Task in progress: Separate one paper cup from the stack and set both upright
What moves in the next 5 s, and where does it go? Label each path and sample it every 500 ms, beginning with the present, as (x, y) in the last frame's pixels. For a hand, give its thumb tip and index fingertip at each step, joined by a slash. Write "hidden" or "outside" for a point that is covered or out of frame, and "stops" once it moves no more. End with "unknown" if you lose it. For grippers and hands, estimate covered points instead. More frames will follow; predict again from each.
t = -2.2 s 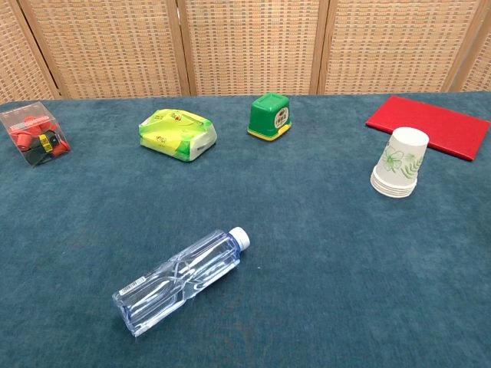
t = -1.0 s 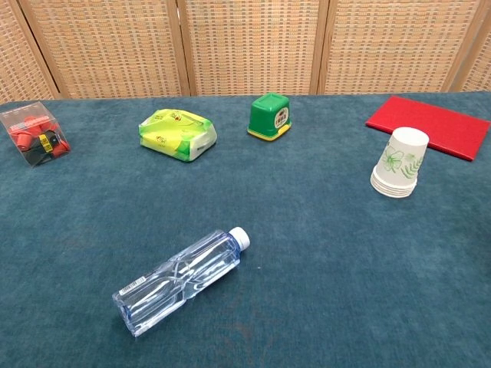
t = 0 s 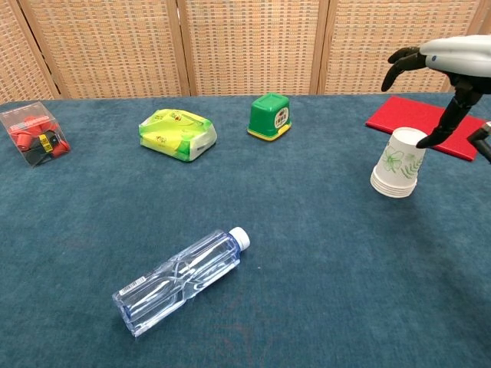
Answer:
stack of white paper cups with green leaf print: (400, 161) (400, 161) (400, 161) (400, 161) (400, 162) (398, 162) (389, 143) (367, 104) (314, 65) (287, 46) (281, 33)
white paper cup with blue print: (398, 166) (398, 166) (398, 166) (398, 167) (398, 167) (397, 167) (386, 149) (360, 110) (306, 72) (279, 53) (273, 41)
right robot hand: (417, 146)/(384, 90) (411, 160)/(383, 115) (407, 169)/(385, 129) (407, 167)/(388, 131) (413, 168)/(397, 133) (407, 168)/(394, 134) (398, 150)/(392, 116) (379, 109)/(383, 71) (327, 69)/(340, 24) (299, 46)/(314, 4) (292, 30)/(308, 0)

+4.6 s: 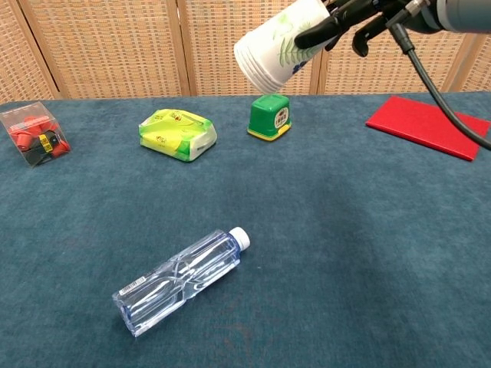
stack of white paper cups with green leaf print: (285, 43) (280, 31) (273, 27) (262, 36) (262, 42) (265, 44) (267, 48) (266, 51) (269, 51) (273, 52) (278, 51)
white paper cup with blue print: (276, 50) (272, 38) (264, 35) (255, 43) (255, 49) (258, 51) (258, 55) (258, 58) (261, 58) (261, 61) (253, 67)
left robot hand: outside outside (91, 96)/(99, 61) (130, 79)/(136, 58) (157, 79)/(158, 66) (187, 81)/(186, 71) (207, 81)/(205, 71) (224, 84)/(221, 75) (237, 83)/(233, 75) (239, 84)/(235, 75) (230, 89)/(226, 79)
right robot hand: (295, 42)/(311, 1) (291, 27)/(307, 0) (284, 21)/(300, 0) (274, 30)/(290, 0) (273, 37)/(291, 0) (277, 39)/(294, 0) (277, 44)/(294, 3) (277, 48)/(294, 5) (281, 49)/(298, 5) (284, 52)/(302, 7) (289, 51)/(307, 6)

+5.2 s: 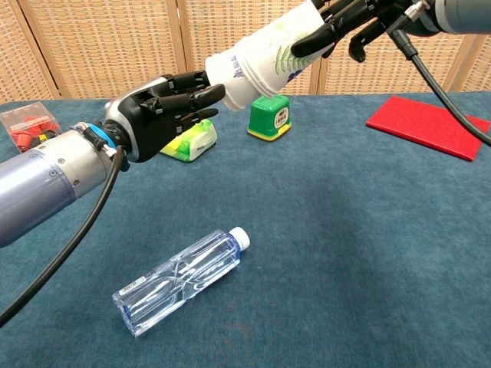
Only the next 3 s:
stack of white paper cups with green leaf print: (282, 49) (295, 40) (319, 48) (382, 103) (432, 133) (446, 176) (429, 203)
white paper cup with blue print: (249, 70) (208, 74) (166, 84) (107, 112) (57, 146) (44, 206) (40, 208)
left robot hand: (224, 90)/(221, 81) (186, 95)/(183, 83) (142, 103)/(139, 87) (76, 125)/(82, 89) (21, 154)/(42, 106) (3, 190)/(29, 130) (0, 173)/(15, 111)
right robot hand: (292, 50)/(310, 5) (306, 40)/(322, 0) (332, 49)/(345, 4) (394, 111)/(392, 64) (442, 143)/(435, 102) (457, 186)/(447, 143) (476, 186)/(444, 122)

